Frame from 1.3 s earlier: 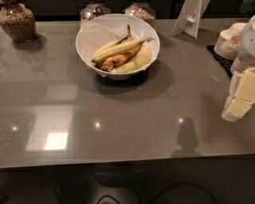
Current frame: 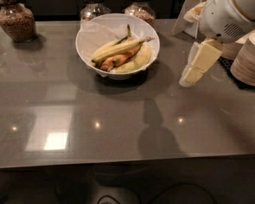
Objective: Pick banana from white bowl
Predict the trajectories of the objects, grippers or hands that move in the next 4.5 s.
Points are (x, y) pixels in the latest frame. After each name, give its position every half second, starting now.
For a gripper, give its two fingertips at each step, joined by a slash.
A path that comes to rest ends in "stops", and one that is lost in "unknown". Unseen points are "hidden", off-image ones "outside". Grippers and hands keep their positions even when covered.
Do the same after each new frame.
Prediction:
robot gripper: (184, 84)/(186, 18) (159, 66)/(161, 5) (150, 61)/(152, 2) (146, 65)/(145, 5) (140, 68)/(133, 9) (136, 66)/(127, 12) (136, 62)/(129, 24) (136, 61)/(130, 30) (134, 56)/(130, 35) (133, 52)/(130, 37)

